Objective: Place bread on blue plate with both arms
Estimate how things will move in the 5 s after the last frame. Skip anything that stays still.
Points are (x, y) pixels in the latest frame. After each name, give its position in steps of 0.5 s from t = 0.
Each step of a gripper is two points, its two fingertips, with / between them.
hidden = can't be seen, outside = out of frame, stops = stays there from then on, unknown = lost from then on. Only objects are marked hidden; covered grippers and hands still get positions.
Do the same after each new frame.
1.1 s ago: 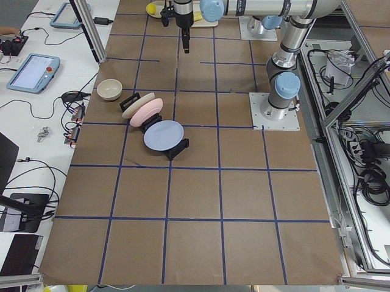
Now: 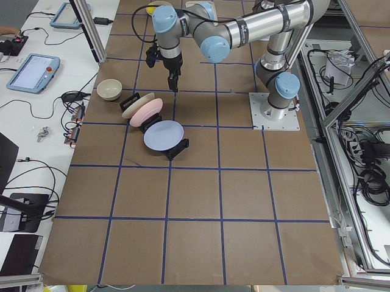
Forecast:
blue plate: (163, 135) (163, 135) (163, 135) (163, 135) (163, 135) (170, 128) (180, 118) (189, 99) (193, 72) (184, 62) (181, 57)
left gripper: (175, 92)/(171, 89) (163, 127)/(160, 123) (155, 152)/(151, 148) (154, 153)/(151, 150) (153, 154)/(151, 152) (159, 147)/(157, 144) (168, 135)/(166, 133) (179, 114)/(177, 111) (188, 86)/(186, 83) (181, 74)/(180, 72) (178, 69)/(177, 66)

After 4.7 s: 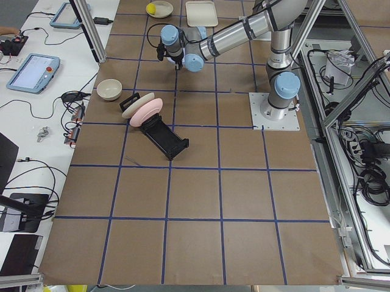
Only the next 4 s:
yellow bread: hidden hidden hidden (174, 47) (172, 54) (171, 57) stops
left gripper: (179, 69)/(178, 67) (177, 69)/(177, 66) (176, 69)/(176, 65) (176, 68)/(176, 63) (182, 59)/(181, 55) (186, 54)/(185, 49) stops
right gripper: outside outside outside (173, 48)/(173, 44) (172, 51)/(171, 47) (172, 40)/(171, 36) (173, 19)/(172, 16) outside outside

